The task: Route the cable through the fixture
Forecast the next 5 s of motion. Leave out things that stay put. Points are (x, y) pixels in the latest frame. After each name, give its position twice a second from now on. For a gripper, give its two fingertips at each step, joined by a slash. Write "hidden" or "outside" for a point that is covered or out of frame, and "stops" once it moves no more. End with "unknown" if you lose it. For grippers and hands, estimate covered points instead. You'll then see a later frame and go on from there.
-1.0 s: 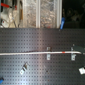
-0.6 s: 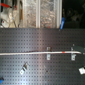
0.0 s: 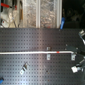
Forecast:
white cable with red mark: (39, 52) (38, 53) (37, 53) (35, 53) (33, 53) (32, 53) (32, 53) (32, 53) (34, 53) stops
robot's right gripper: (80, 29)/(81, 28) (79, 29)/(79, 28) (76, 30)/(76, 29) (69, 32)/(69, 31) (68, 30)/(68, 29) (66, 32)/(66, 31) (66, 32)/(67, 31) (66, 33)/(66, 32) (69, 34)/(69, 34) (69, 34)/(70, 33) (69, 33)/(69, 32)

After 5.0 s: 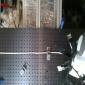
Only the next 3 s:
white cable with red mark: (34, 53) (34, 53) (33, 53) (33, 53) (32, 53) (32, 53) (31, 53)
robot's right gripper: (69, 33)/(69, 32) (70, 32)/(70, 31) (68, 31)/(69, 30) (67, 29)/(67, 28) (64, 28)/(64, 27) (64, 27)/(64, 27) (63, 28)/(63, 27)

